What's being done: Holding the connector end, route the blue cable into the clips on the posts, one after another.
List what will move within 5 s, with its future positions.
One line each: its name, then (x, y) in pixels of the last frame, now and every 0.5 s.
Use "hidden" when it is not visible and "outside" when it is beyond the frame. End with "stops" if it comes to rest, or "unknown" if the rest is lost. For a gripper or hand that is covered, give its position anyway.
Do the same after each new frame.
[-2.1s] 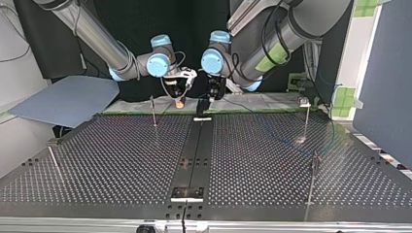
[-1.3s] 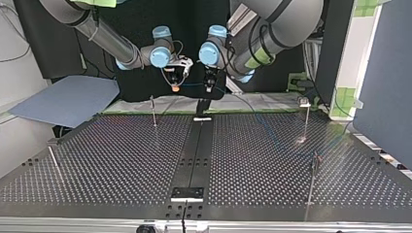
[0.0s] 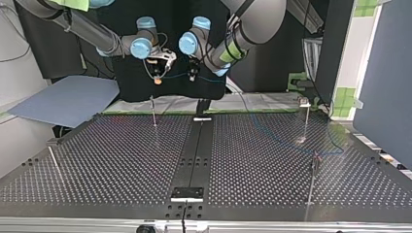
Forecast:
blue cable: (259, 125) (257, 117) (251, 113) (250, 113) (249, 114) (249, 115) (246, 116) (244, 116) (243, 116) stops
robot's left gripper: (191, 78) (193, 79) (186, 72) (175, 75) (173, 77) (166, 87) (162, 97) (159, 98) (167, 93) stops
robot's right gripper: (159, 78) (145, 83) (138, 85) (139, 84) (136, 83) (138, 86) (136, 87) (130, 89) (130, 90) (132, 91) (128, 90)

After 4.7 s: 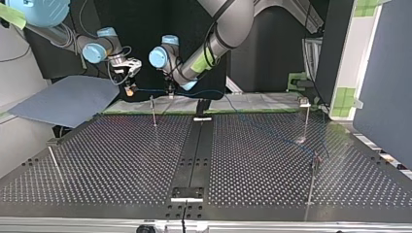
blue cable: (243, 118) (239, 118) (239, 118) (239, 117) (239, 117) (239, 117) (239, 117) (239, 118) (238, 120) (238, 122) (237, 126)
robot's left gripper: (170, 96) (168, 96) (166, 96) (166, 95) (161, 93) (160, 93) (162, 97) (161, 98) (162, 102) (163, 103) (163, 107)
robot's right gripper: (132, 90) (124, 91) (122, 94) (122, 96) (125, 94) (124, 95) (125, 100) (125, 100) (125, 100) (125, 100) (124, 103)

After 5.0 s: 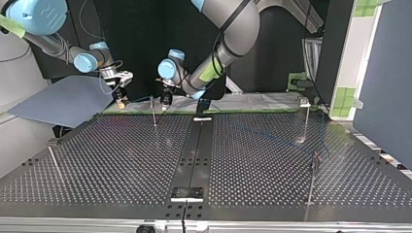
robot's left gripper: (163, 107) (163, 108) (165, 112) (168, 114) (170, 117) (169, 121) (168, 120) (169, 117) (167, 117) (168, 105) (162, 99)
robot's right gripper: (124, 103) (123, 105) (121, 109) (121, 111) (119, 115) (121, 115) (124, 112) stops

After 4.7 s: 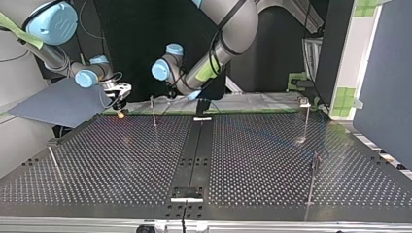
robot's left gripper: (170, 100) (157, 99) (153, 95) (151, 94) (156, 92) (155, 94) (154, 94) (155, 94) (143, 87) (140, 91) (141, 94)

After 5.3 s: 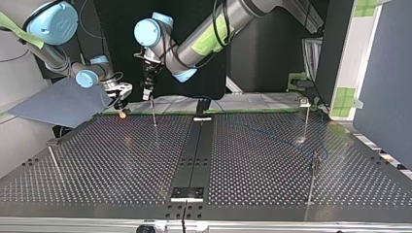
robot's left gripper: (144, 94) (151, 91) (164, 96) (176, 108) (187, 102) (198, 90) (208, 77) (219, 63) (224, 50) stops

